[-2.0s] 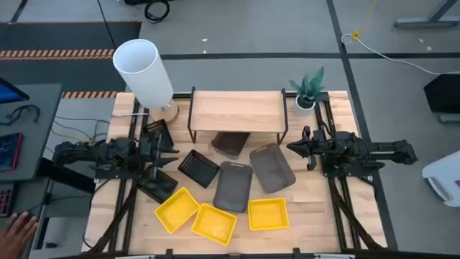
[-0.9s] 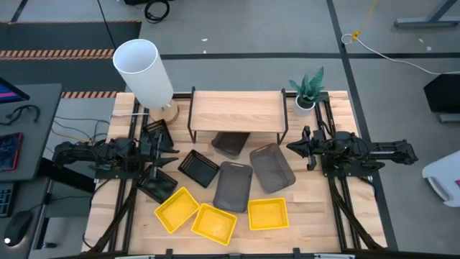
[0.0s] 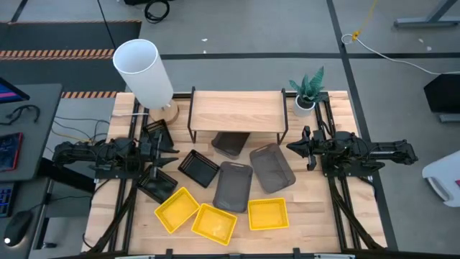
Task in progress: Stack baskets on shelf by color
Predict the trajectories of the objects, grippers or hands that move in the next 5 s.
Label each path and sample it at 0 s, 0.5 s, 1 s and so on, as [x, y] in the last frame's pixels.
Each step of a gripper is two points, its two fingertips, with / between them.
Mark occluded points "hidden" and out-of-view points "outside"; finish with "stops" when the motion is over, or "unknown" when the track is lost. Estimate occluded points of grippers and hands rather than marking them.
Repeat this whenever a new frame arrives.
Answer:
robot's right gripper: [286, 145]/[286, 145] [286, 145]/[286, 145] [298, 125]/[298, 125] [283, 133]/[283, 132] [272, 138]/[271, 138] [281, 171]/[281, 171] [289, 190]/[287, 181] [286, 193]/[282, 184] [281, 194]/[278, 186] [280, 191]/[280, 190] [286, 191]/[286, 191]

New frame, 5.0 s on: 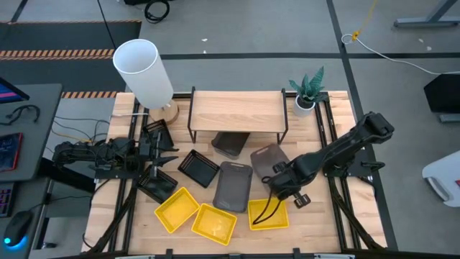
gray plastic basket: [274, 168] [275, 155] [269, 112] [269, 107] stops
robot's right gripper: [286, 191]/[286, 191] [289, 179]/[289, 178] [272, 139]/[272, 139] [268, 131]/[268, 131] [268, 129]/[268, 128] [269, 135]/[269, 129] [267, 132]/[268, 125] [247, 146]/[248, 138] [246, 175]/[246, 167] [242, 179]/[241, 171] [240, 174]/[240, 161]

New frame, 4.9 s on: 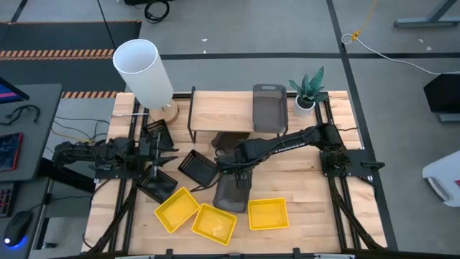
gray plastic basket: [233, 187] [233, 187] [234, 187] [235, 174] [237, 151] [247, 127] [263, 101] [273, 89] [276, 97] [275, 102] [273, 106]
robot's right gripper: [240, 173]/[240, 160] [244, 173]/[246, 162] [246, 169]/[247, 166] [248, 166]/[248, 166] [243, 140]/[243, 139] [258, 98]/[258, 98] [278, 72]/[278, 71] [284, 76]/[284, 76] [283, 81]/[283, 80] [281, 86]/[281, 81] [276, 89]/[276, 86]

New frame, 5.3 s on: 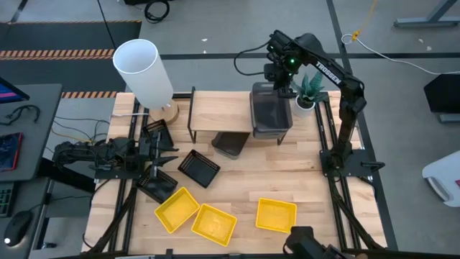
gray plastic basket: [233, 137] [233, 137] [233, 137] [233, 137] [233, 137] [233, 137] [233, 137] [233, 137] [233, 137] [234, 141] [236, 149]
robot's left gripper: [179, 151]/[178, 157] [179, 151]/[178, 157] [179, 151]/[178, 156] [178, 145]/[177, 146] [177, 142]/[177, 143] [193, 151]/[194, 153] [197, 145]/[197, 147] [185, 135]/[184, 139] [171, 131]/[168, 136] [166, 126]/[162, 131] [167, 126]/[163, 131]
robot's right gripper: [274, 90]/[274, 90] [279, 88]/[279, 82] [279, 83]/[280, 77] [265, 74]/[268, 68] [267, 85]/[269, 78] [273, 103]/[274, 95] [243, 143]/[243, 136] [223, 162]/[225, 155] [222, 161]/[224, 152] [226, 160]/[227, 152] [228, 164]/[230, 156]

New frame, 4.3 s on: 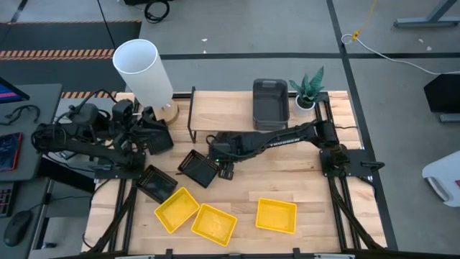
gray plastic basket: [233, 137] [235, 146] [237, 154] [239, 161] [238, 162] [236, 178] [248, 146] [259, 115] [270, 83] [272, 91] [272, 100]
robot's right gripper: [222, 162]/[225, 152] [226, 160]/[228, 152] [239, 178]/[239, 171] [234, 188]/[235, 181] [235, 187]/[235, 182] [243, 202]/[243, 202] [245, 198]/[244, 198] [252, 142]/[252, 142] [264, 111]/[264, 111] [273, 120]/[273, 119] [273, 127]/[273, 123]

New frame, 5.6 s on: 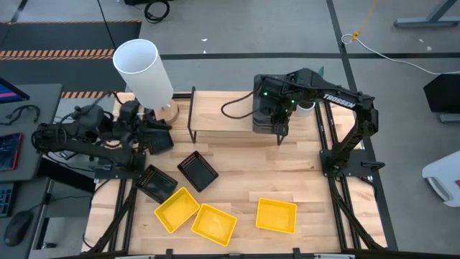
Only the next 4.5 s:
black slotted basket: [198, 171] [198, 171] [198, 171] [198, 171] [200, 174] [204, 178] [208, 182] [215, 147] [215, 109] [208, 107]
robot's left gripper: [172, 128]/[170, 132] [186, 139]/[185, 142] [195, 167]/[197, 169] [204, 179]/[207, 182] [209, 174]/[216, 181] [209, 178]/[213, 183] [216, 192]/[216, 192] [226, 156]/[226, 156] [221, 120]/[221, 120] [210, 125]/[210, 126]
robot's right gripper: [273, 125]/[274, 118] [269, 122]/[270, 114] [273, 115]/[275, 107] [278, 126]/[279, 116] [281, 133]/[282, 123] stops

